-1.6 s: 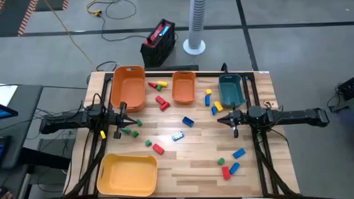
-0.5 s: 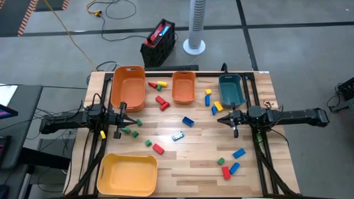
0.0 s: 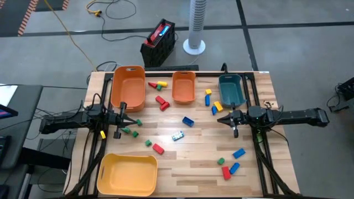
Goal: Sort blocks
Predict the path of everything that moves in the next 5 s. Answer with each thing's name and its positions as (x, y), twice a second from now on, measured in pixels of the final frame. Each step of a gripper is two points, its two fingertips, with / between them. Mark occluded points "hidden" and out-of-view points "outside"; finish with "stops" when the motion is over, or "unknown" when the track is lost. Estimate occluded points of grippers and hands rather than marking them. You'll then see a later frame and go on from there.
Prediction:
robot's left gripper: (138, 124)/(138, 124) (138, 124)/(138, 124) (138, 123)/(138, 124) (138, 123)/(138, 123) (138, 121)/(138, 122) (139, 116)/(138, 116) (137, 112)/(137, 112) (152, 118)/(152, 120) (165, 130)/(164, 138) (146, 132)/(145, 139) (136, 134)/(137, 140)
robot's right gripper: (217, 122)/(217, 121) (217, 122)/(217, 121) (217, 122)/(217, 121) (217, 117)/(217, 116) (217, 115)/(217, 114) (217, 113)/(217, 113) (210, 106)/(211, 105) (198, 118)/(199, 114) (204, 123)/(207, 114) (203, 120)/(207, 111) (202, 115)/(205, 106)

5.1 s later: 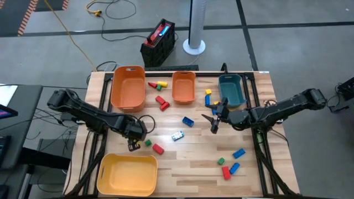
green cube: hidden hidden hidden hidden hidden (136, 102) hidden hidden (130, 94) (130, 94) hidden
robot's left gripper: (135, 132)/(137, 139) (134, 130)/(137, 137) (136, 131)/(138, 137) (138, 133)/(139, 136) (145, 127)/(146, 129) (139, 105)/(141, 108) (133, 88)/(135, 89) (130, 88)/(132, 91) (133, 83)/(137, 88) (143, 83)/(145, 88) (145, 108)/(146, 114)
robot's right gripper: (201, 114)/(205, 106) (201, 115)/(205, 106) (201, 115)/(204, 107) (201, 113)/(204, 104) (201, 113)/(204, 105) (199, 114)/(203, 106) (193, 117)/(197, 109) (194, 119)/(197, 110) (194, 118)/(197, 110) stops

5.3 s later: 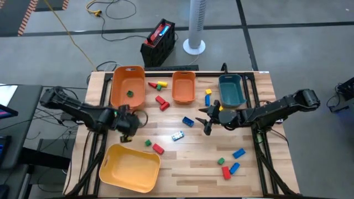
long green block: hidden hidden hidden hidden hidden (141, 98) (137, 85) hidden (136, 84) stops
robot's left gripper: (133, 121)/(133, 127) (124, 127)/(123, 133) (125, 127)/(123, 132) (126, 126)/(123, 132) (125, 128)/(124, 130) (145, 105)/(145, 109) (138, 83)/(140, 85) (134, 76)/(137, 77) (135, 80)/(140, 81) (137, 69)/(143, 72) (145, 59)/(149, 64)
robot's right gripper: (195, 118)/(199, 110) (195, 119)/(199, 111) (195, 119)/(198, 111) (195, 119)/(198, 111) (195, 120)/(198, 112) (196, 112)/(199, 104) (200, 84)/(205, 79) (196, 78)/(199, 74) (194, 87)/(196, 82) (192, 83)/(197, 80) (202, 109)/(206, 102)

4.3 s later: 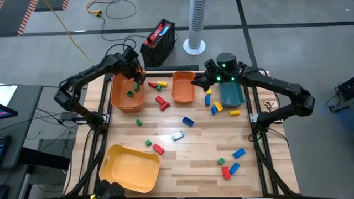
blue rectangular block: (239, 153) (239, 153) (239, 153) (239, 153) (239, 153) hidden hidden hidden (226, 101) (225, 92) (227, 96)
robot's left gripper: (135, 75)/(140, 79) (142, 58)/(147, 63) (145, 59)/(150, 64) (147, 57)/(151, 62) (148, 60)/(153, 63) (147, 56)/(152, 60) (145, 52)/(150, 57) (150, 56)/(154, 61) (155, 60)/(158, 64) stops
robot's right gripper: (191, 82)/(194, 79) (196, 97)/(201, 92) (208, 117)/(212, 111) (235, 141)/(236, 132) (243, 154)/(240, 145) (241, 159)/(237, 150) (240, 162)/(238, 155) (234, 142)/(233, 138) (227, 95)/(231, 94) (227, 92)/(231, 91) (224, 87)/(231, 83)

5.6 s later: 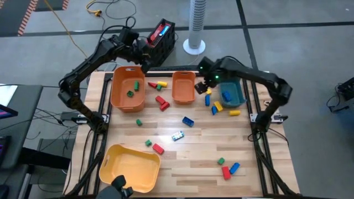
blue cylinder block: (207, 100) (207, 100) (208, 100) (208, 100) (208, 100) (209, 100) (209, 100) hidden hidden (222, 88) (227, 91)
robot's left gripper: (152, 60)/(155, 65) (150, 64)/(152, 69) (149, 66)/(152, 70) (149, 65)/(152, 70) (149, 65)/(152, 70) (149, 65)/(152, 70) (149, 66)/(151, 70) (147, 68)/(150, 73) (148, 68)/(150, 72) (150, 63)/(152, 67) (149, 60)/(152, 65)
robot's right gripper: (200, 92)/(207, 88) (200, 101)/(207, 97) (202, 101)/(210, 98) (205, 104)/(212, 100) (207, 101)/(209, 100) (205, 98)/(207, 97) (203, 102)/(209, 96) (206, 106)/(212, 100) (209, 106)/(211, 103) (212, 91)/(216, 89) (228, 93)/(231, 92)

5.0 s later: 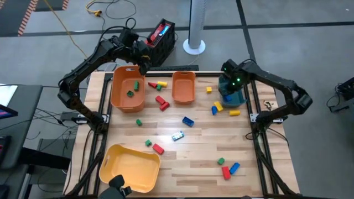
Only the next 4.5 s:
robot's left gripper: (149, 60)/(152, 65) (149, 60)/(152, 65) (149, 60)/(152, 65) (149, 60)/(152, 65) (149, 58)/(152, 63) (154, 50)/(158, 52) (162, 87)/(163, 92) (161, 102)/(161, 107) (162, 103)/(165, 108) (161, 107)/(165, 112)
robot's right gripper: (228, 94)/(231, 92) (225, 92)/(231, 89) (215, 89)/(221, 85) (212, 97)/(217, 92) (210, 95)/(214, 89) (211, 106)/(215, 100) (222, 108)/(225, 102) (221, 106)/(225, 100) stops

